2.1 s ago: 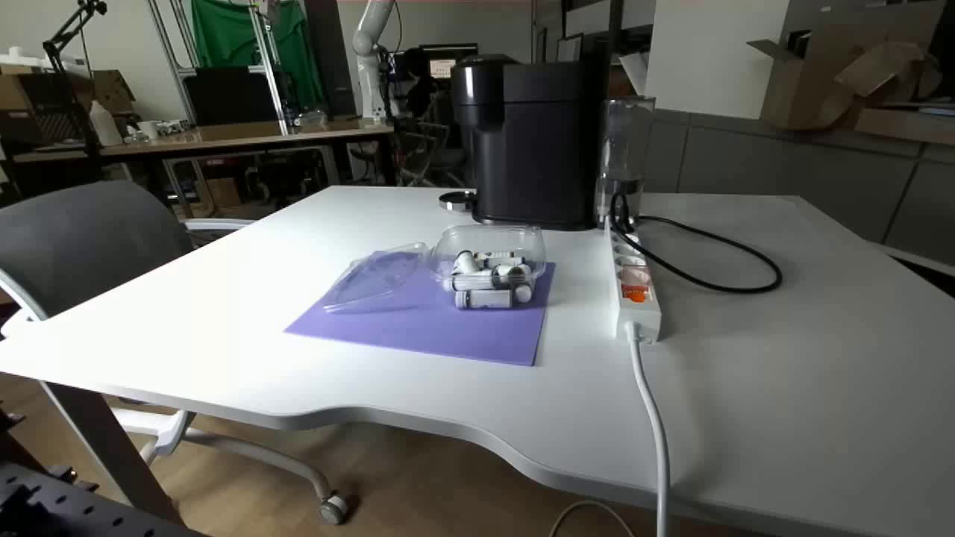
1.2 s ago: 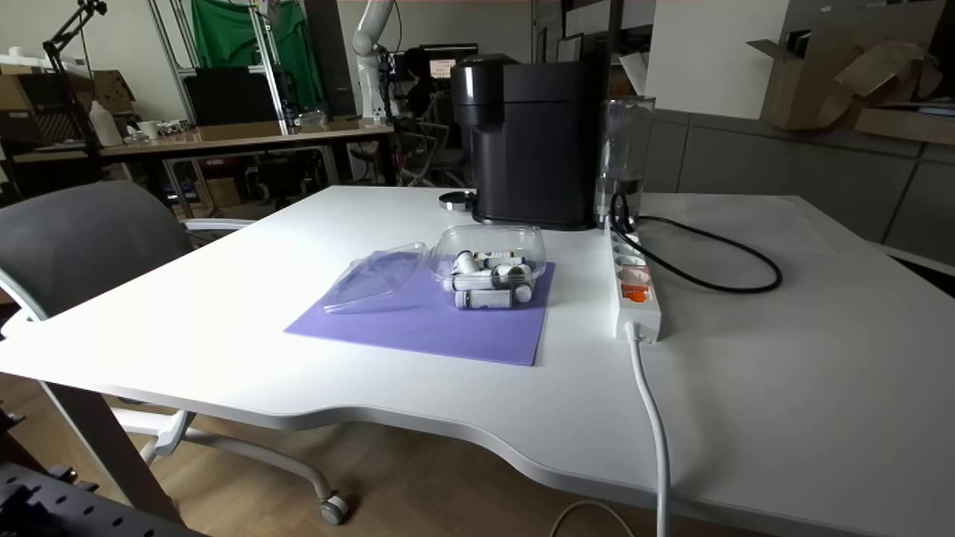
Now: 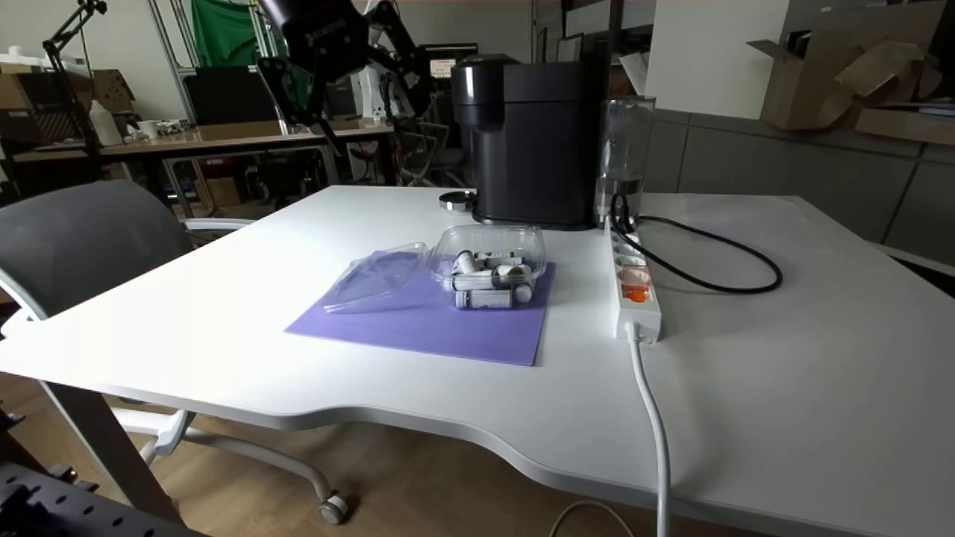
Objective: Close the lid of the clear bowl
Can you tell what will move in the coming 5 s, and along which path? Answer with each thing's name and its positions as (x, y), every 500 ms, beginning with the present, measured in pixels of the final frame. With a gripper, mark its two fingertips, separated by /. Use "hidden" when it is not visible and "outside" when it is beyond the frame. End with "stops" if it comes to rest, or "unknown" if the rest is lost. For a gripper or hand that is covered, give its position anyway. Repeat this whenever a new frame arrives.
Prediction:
gripper: (412, 112)/(347, 150) (405, 122)/(340, 160) (380, 178)/(320, 217) (380, 219)/(324, 260) (383, 234)/(328, 274) (381, 233)/(329, 274) (391, 187)/(356, 235) (381, 210)/(345, 256) (373, 250)/(339, 296) (374, 245)/(355, 291) (375, 248)/(356, 294)

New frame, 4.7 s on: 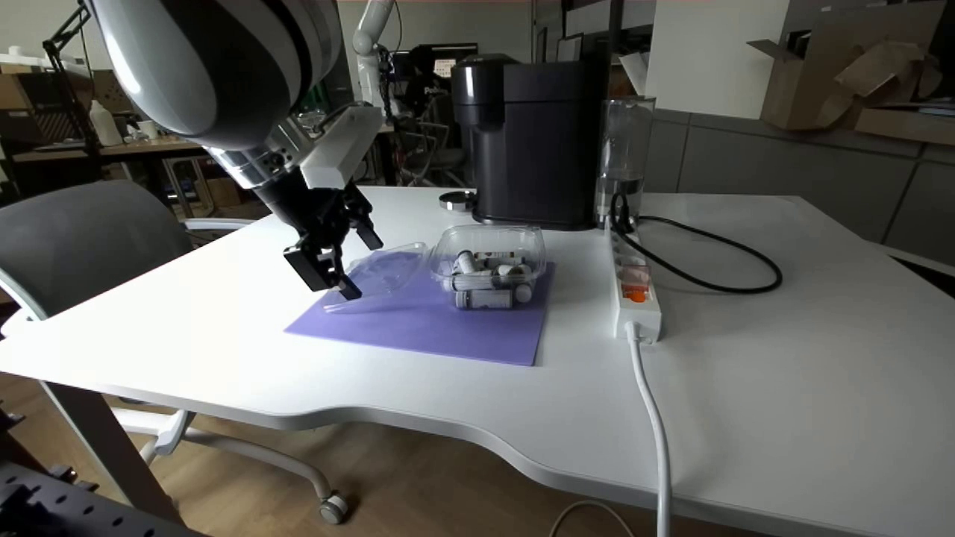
clear plastic hinged lid: (376, 277) (376, 277) (376, 277) (376, 277) (376, 277) (376, 276) (376, 275) (376, 273) (376, 272) (378, 266) (381, 251)
gripper: (375, 248)/(356, 293) (374, 249)/(356, 294) (373, 259)/(355, 305) (374, 258)/(357, 304) (366, 258)/(353, 303) (371, 270)/(360, 316) (370, 269)/(362, 315) (360, 259)/(349, 307) (364, 256)/(345, 307) (370, 244)/(345, 294) (383, 219)/(358, 270)

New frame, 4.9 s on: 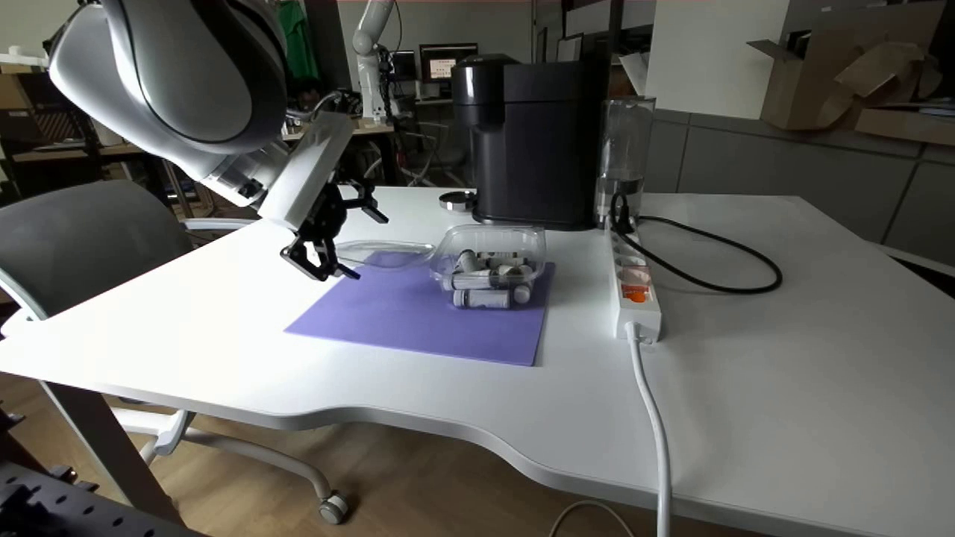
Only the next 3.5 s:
clear plastic hinged lid: (380, 254) (386, 234) (387, 227) (388, 221) (393, 209) (405, 199) (436, 194) (471, 225)
gripper: (381, 224)/(355, 274) (390, 192)/(365, 245) (390, 174)/(364, 227) (390, 177)/(363, 229) (396, 142)/(376, 199) (413, 112)/(395, 174) (455, 123)/(429, 186) (513, 151)/(472, 211)

